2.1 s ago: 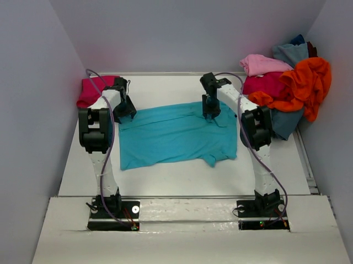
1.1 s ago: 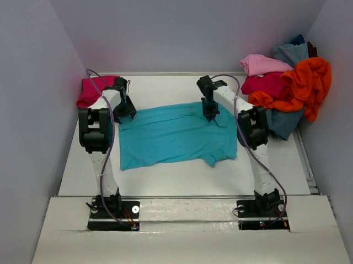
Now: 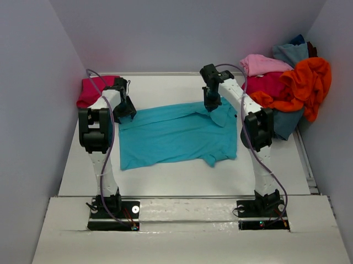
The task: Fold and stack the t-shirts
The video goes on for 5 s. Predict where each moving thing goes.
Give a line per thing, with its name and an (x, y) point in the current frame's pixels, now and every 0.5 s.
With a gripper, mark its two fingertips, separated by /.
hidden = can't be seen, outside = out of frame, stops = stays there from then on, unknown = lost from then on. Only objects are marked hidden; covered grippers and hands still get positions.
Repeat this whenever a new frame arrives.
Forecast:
robot's left gripper: (120, 123)/(132, 118) (123, 123)/(135, 119) (127, 123)/(139, 120) (124, 125)/(136, 121) (120, 125)/(133, 120) (119, 121)/(133, 116) (118, 122)/(133, 116) (117, 119)/(131, 113) stops
robot's right gripper: (210, 110)/(211, 110) (209, 114)/(214, 114) (207, 124)/(211, 124) (204, 122)/(208, 123) (202, 122)/(206, 122) (200, 123)/(204, 124) (200, 128)/(204, 128) (200, 121)/(204, 121) (201, 118)/(205, 118) (200, 118)/(203, 119) (200, 119)/(200, 119)

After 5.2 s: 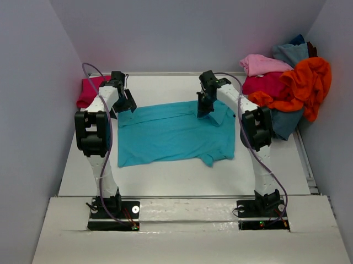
robot's left gripper: (117, 118)/(131, 112) (117, 119)/(131, 113) (122, 118)/(137, 113) (161, 107)/(176, 105) (176, 112)/(191, 113) (178, 113)/(193, 114) (178, 114)/(192, 116) stops
robot's right gripper: (198, 117)/(198, 117) (196, 112)/(196, 112) (197, 123)/(209, 124) (207, 121)/(218, 123) (205, 123)/(214, 127) (207, 127)/(215, 131) (210, 125)/(217, 128) (211, 119)/(216, 122) (211, 121)/(217, 123) (212, 123)/(217, 126) (213, 125)/(215, 126)

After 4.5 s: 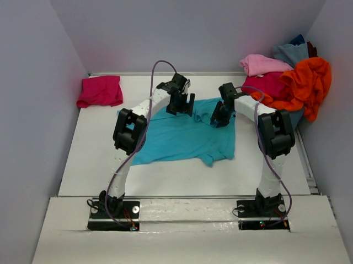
robot's left gripper: (177, 115)/(192, 116) (177, 115)/(191, 116) (174, 116)/(189, 117) (164, 116)/(179, 116) (161, 117)/(176, 116) stops
robot's right gripper: (212, 123)/(217, 126) (213, 125)/(215, 126) (214, 125)/(215, 125) (215, 123)/(216, 124) (216, 123)/(217, 123) (216, 122)/(218, 123) (213, 123)/(217, 125) (213, 124)/(214, 125) (214, 123)/(214, 123) (218, 123)/(218, 123) (222, 124)/(222, 124)

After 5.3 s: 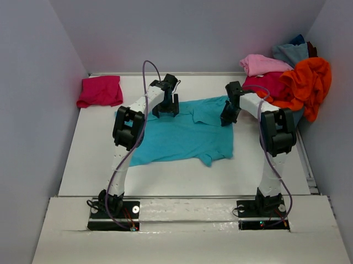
robot's right gripper: (224, 125)/(224, 125) (226, 125)/(226, 125) (220, 122)/(230, 127) (219, 110)/(228, 115) (217, 114)/(221, 115) (219, 113)/(222, 115) (220, 111)/(224, 112) (222, 111)/(225, 113) (222, 113)/(226, 115) stops

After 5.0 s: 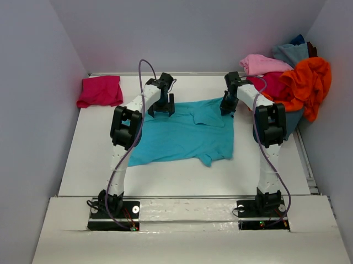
robot's right gripper: (224, 114)/(224, 114) (225, 112)/(225, 112) (227, 112)/(227, 112) (226, 112)/(228, 113) (227, 111)/(227, 112) (226, 112)/(227, 112) (226, 114)/(227, 114) (227, 114)/(227, 114) (228, 113)/(228, 113) (231, 112)/(231, 112) (226, 108)/(238, 112)

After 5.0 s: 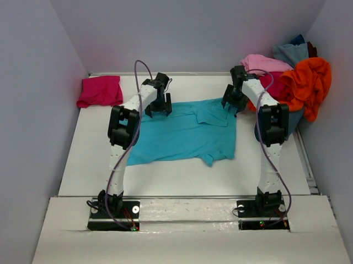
teal t-shirt: (178, 131) (178, 131) (178, 131) (177, 129) (176, 125) stops
robot's left gripper: (152, 117)/(166, 115) (141, 111)/(156, 108) (126, 123)/(140, 118) (131, 118)/(145, 112) (127, 112)/(141, 106) (127, 109)/(140, 102) (126, 106)/(141, 99) (124, 139)/(140, 131) (125, 140)/(141, 132) stops
robot's right gripper: (226, 108)/(238, 112) (219, 98)/(230, 102) (213, 104)/(223, 108) (211, 102)/(221, 107) (216, 97)/(226, 104) (218, 96)/(230, 103) (217, 96)/(230, 103) (217, 135)/(231, 140) (221, 153)/(234, 159) (218, 152)/(228, 157) (219, 156)/(221, 157)

